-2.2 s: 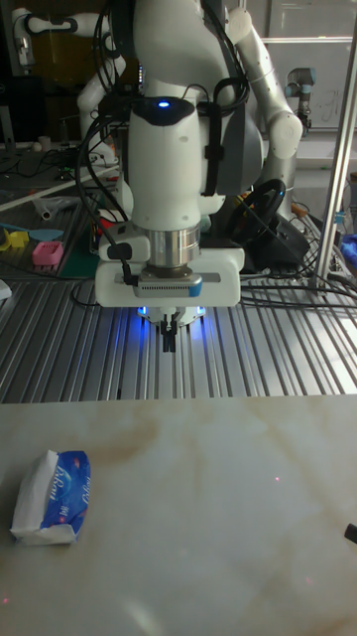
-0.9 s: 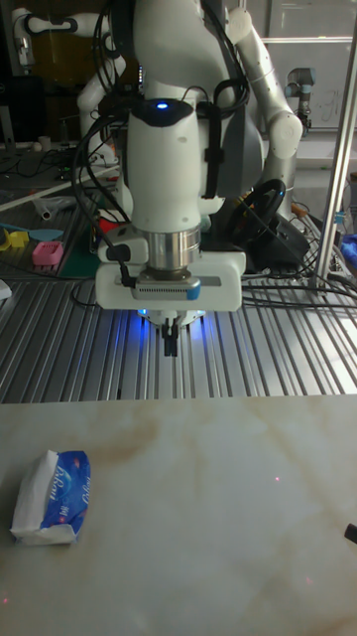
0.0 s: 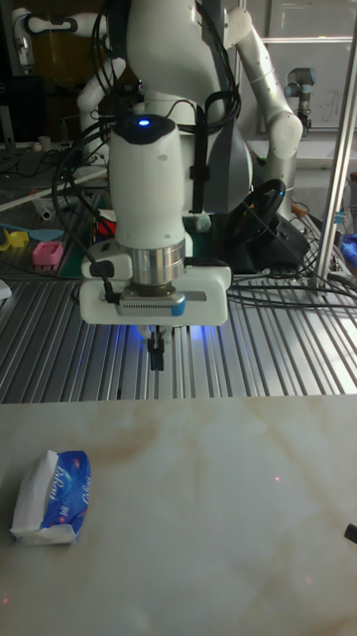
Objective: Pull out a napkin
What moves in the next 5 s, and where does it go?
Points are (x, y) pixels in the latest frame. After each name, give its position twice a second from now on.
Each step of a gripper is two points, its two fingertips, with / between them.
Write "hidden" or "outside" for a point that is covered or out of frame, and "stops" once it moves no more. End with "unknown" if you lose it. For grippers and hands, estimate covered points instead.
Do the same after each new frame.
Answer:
robot gripper: (154, 369)/(161, 369) (142, 377)/(149, 377) (130, 383)/(136, 383) (117, 387)/(123, 387) (104, 392)/(110, 392) (91, 401)/(98, 401) (81, 408)/(88, 408) stops

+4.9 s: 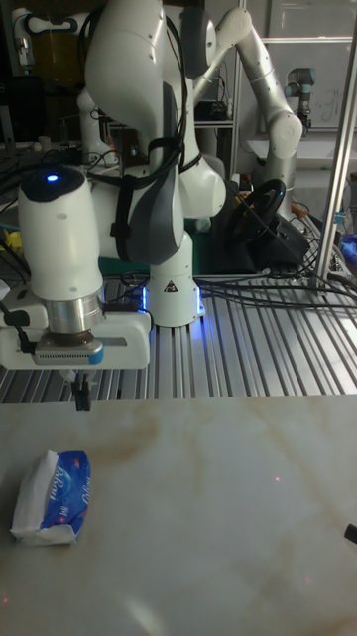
robot gripper: (80, 410)/(87, 410) (81, 410)/(88, 410) (81, 410)/(89, 410) (81, 410)/(89, 410) (81, 410)/(88, 410) (80, 410)/(87, 410) (79, 412)/(85, 412) (70, 423)/(77, 424) (62, 434)/(69, 435) (54, 442)/(62, 442) (47, 444)/(55, 444)

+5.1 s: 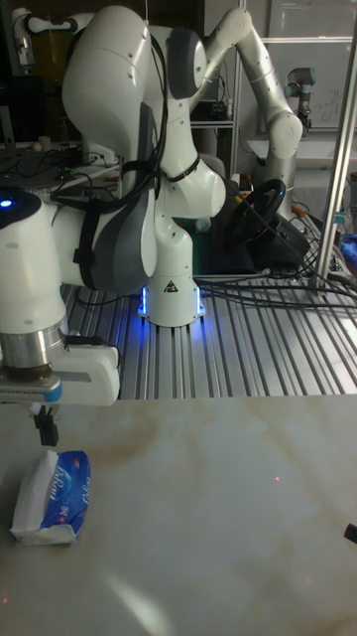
robot gripper: (46, 444)/(54, 445) (44, 444)/(52, 445) (42, 444)/(50, 445) (41, 444)/(49, 445) (41, 445)/(49, 446) (42, 445)/(49, 446) (41, 445)/(49, 445) (37, 440)/(44, 440) (33, 435)/(40, 436) (36, 437)/(43, 438) (41, 441)/(48, 442)

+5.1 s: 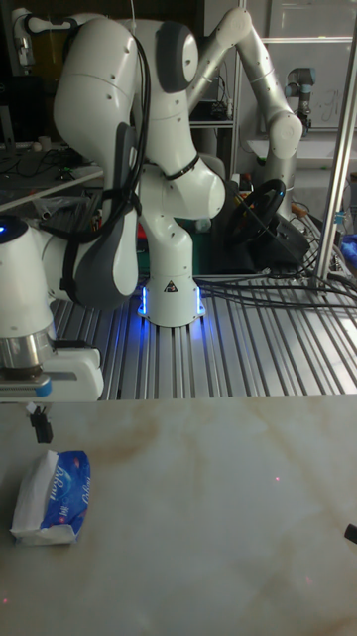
robot gripper: (42, 442)/(49, 443) (37, 442)/(54, 443) (32, 442)/(59, 443) (27, 442)/(64, 444) (23, 443)/(70, 444) (18, 443)/(75, 444) (14, 446)/(71, 448) (11, 450)/(68, 452) (11, 453)/(68, 454) (11, 456)/(68, 456) (12, 458)/(68, 459)

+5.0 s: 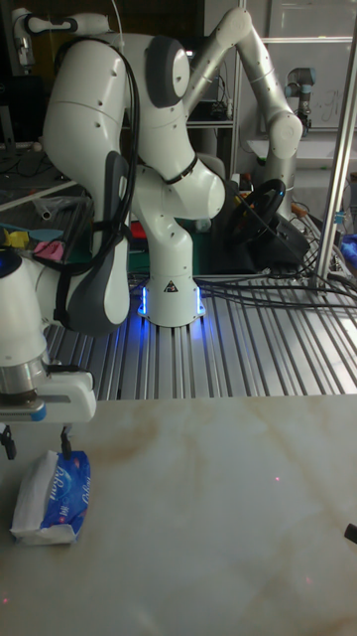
robot gripper: (12, 458)/(68, 459) (13, 461)/(69, 461) (13, 462)/(69, 462) (14, 462)/(69, 463) (14, 463)/(69, 463) (14, 463)/(69, 464) (14, 464)/(69, 465) (15, 464)/(70, 465) (16, 462)/(71, 463) (18, 462)/(72, 462) (20, 462)/(70, 462)

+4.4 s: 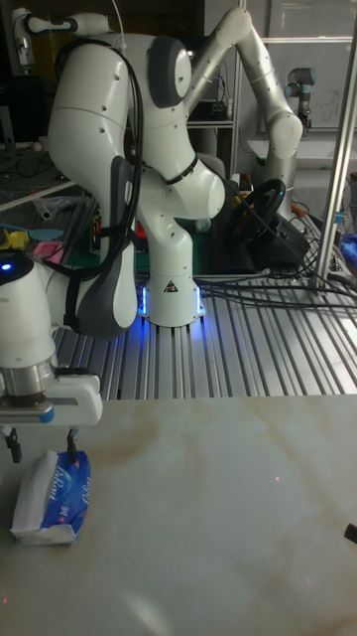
white paper napkin: (35, 493) (35, 493) (35, 493) (34, 493) (33, 494) (33, 494) (32, 492) (32, 490) (32, 484) (31, 473) (31, 460)
robot gripper: (17, 462)/(73, 462) (19, 462)/(71, 462) (21, 462)/(69, 461) (26, 462)/(64, 461) (36, 462)/(54, 462) (41, 461)/(48, 462) (39, 456)/(45, 457) (36, 451)/(43, 452) (34, 441)/(42, 442) (33, 427)/(40, 427) (32, 412)/(39, 412)

